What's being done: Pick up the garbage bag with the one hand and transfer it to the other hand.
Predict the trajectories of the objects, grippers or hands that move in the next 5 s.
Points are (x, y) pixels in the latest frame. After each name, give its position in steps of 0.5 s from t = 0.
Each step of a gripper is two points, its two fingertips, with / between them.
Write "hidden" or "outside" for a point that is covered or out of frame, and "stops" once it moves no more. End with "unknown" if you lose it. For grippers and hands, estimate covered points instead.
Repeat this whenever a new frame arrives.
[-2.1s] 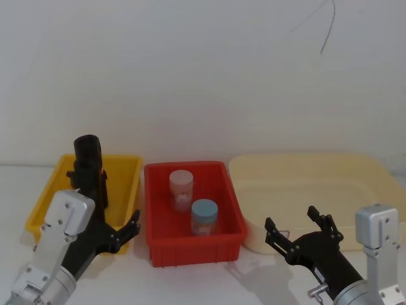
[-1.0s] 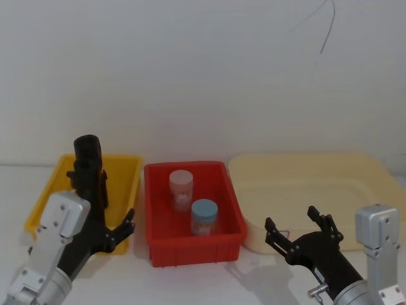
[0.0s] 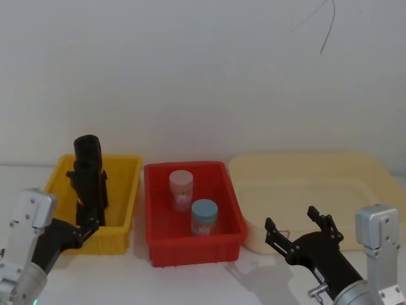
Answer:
black garbage bag roll: (89, 196) (89, 196) (89, 196) (91, 196) (95, 190) (116, 179) (145, 166) (192, 167) (234, 174) (275, 182) (295, 187)
robot's left gripper: (53, 196)/(95, 210) (59, 189)/(100, 201) (70, 177)/(109, 187) (83, 174)/(112, 180) (92, 170)/(109, 174) (112, 151)/(127, 157) (153, 140)/(166, 147) (203, 140)/(216, 150) (255, 149)/(266, 161) (301, 159)/(311, 171) (312, 161)/(322, 173)

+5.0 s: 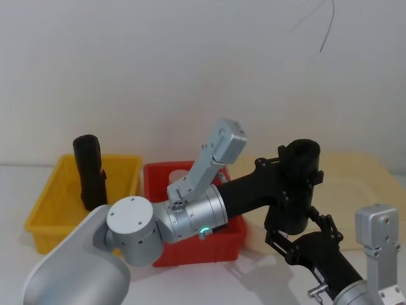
black garbage bag roll: (295, 187) (297, 188) (298, 188) (298, 188) (299, 188) (304, 186) (322, 182) (353, 172) (333, 188) (321, 197) (315, 201)
robot's left gripper: (312, 161)/(322, 173) (313, 162)/(324, 175) (314, 162)/(324, 175) (314, 162)/(324, 175) (314, 162)/(324, 175) (311, 157)/(330, 180) (306, 152)/(333, 186) (306, 152)/(333, 186) (306, 152)/(333, 186) (279, 143)/(309, 175) (239, 132)/(273, 161)
robot's right gripper: (266, 224)/(307, 212) (266, 224)/(307, 212) (266, 220)/(306, 208) (266, 214)/(306, 203) (276, 207)/(300, 201) (278, 204)/(301, 199) (295, 202)/(317, 199) (328, 192)/(350, 192) (327, 175)/(356, 174) (317, 155)/(354, 150) (293, 160)/(330, 151)

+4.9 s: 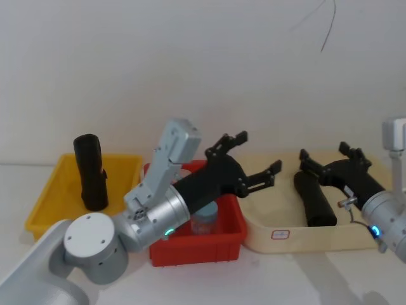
small jar with blue lid: (204, 218) (204, 218) (204, 218) (204, 218) (204, 218) (204, 218) (204, 218) (203, 217) (203, 216) (207, 208) (233, 174)
robot's left gripper: (248, 134)/(280, 163) (202, 123)/(239, 150) (154, 112)/(195, 136) (101, 102)/(148, 123) (74, 97)/(124, 117) (66, 95)/(117, 115) (63, 95)/(115, 114) stops
robot's right gripper: (300, 156)/(337, 148) (270, 181)/(306, 170) (253, 192)/(287, 181) (232, 196)/(266, 182) (210, 206)/(241, 189) (200, 213)/(230, 194) (194, 217)/(223, 198) (188, 221)/(217, 201) (190, 219)/(210, 205) (191, 208)/(210, 196) (217, 169)/(238, 158)

